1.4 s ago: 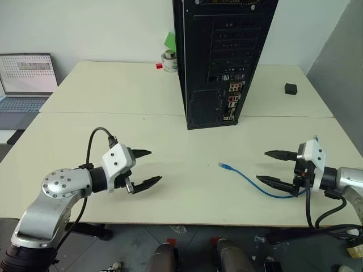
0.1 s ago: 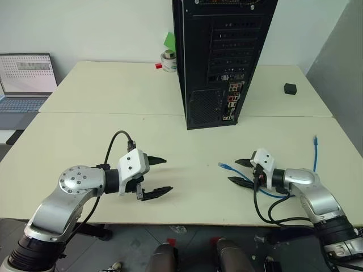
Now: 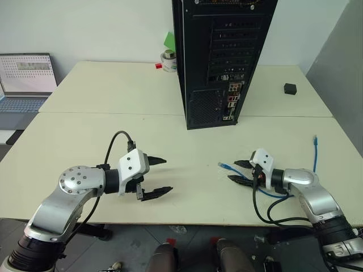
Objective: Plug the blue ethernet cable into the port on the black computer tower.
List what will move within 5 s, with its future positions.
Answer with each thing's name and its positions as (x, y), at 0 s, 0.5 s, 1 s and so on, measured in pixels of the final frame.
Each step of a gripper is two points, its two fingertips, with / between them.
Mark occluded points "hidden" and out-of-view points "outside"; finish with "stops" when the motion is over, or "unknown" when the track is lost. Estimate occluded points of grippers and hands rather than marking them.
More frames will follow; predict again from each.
blue ethernet cable: (277, 180) (269, 178) (262, 176) (256, 174) (255, 173) (255, 174) (254, 174) (254, 174) (254, 174) (254, 172) (253, 170)
left gripper: (167, 161)/(173, 188) (177, 161)/(182, 184) (188, 161)/(191, 181) (195, 165)/(196, 175) (195, 168)/(195, 170) (195, 163)/(197, 175) (197, 164)/(199, 174) (199, 166)/(199, 172) (200, 162)/(199, 168) (199, 155)/(197, 161) (198, 151)/(197, 157)
right gripper: (234, 163)/(227, 176) (224, 166)/(220, 175) (214, 169)/(213, 174) (206, 168)/(206, 171) (206, 167)/(206, 170) (206, 169)/(206, 171) (205, 169)/(205, 172) (204, 167)/(204, 172) (214, 155)/(212, 169) (207, 152)/(203, 166) (201, 153)/(197, 161)

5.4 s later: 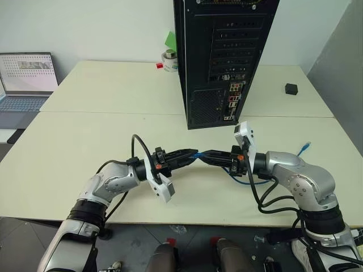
blue ethernet cable: (252, 170) (251, 171) (262, 160) (273, 150) (272, 150) (271, 150) (272, 150) (268, 149) (264, 148) stops
left gripper: (198, 151)/(196, 157) (191, 135)/(193, 155) (187, 122)/(194, 140) (183, 109)/(194, 125) (186, 110)/(199, 124) (186, 109)/(199, 123) (185, 109)/(199, 123) (185, 109)/(198, 123) (183, 108)/(196, 122) (181, 108)/(195, 122) (180, 107)/(192, 122)
right gripper: (200, 153)/(199, 157) (200, 152)/(199, 156) (219, 128)/(218, 131) (238, 104)/(236, 107) (235, 103)/(234, 105) (234, 103)/(232, 105) (235, 103)/(233, 105) (231, 101)/(230, 104) (229, 100)/(227, 103) (226, 99)/(224, 102) (231, 99)/(221, 108)

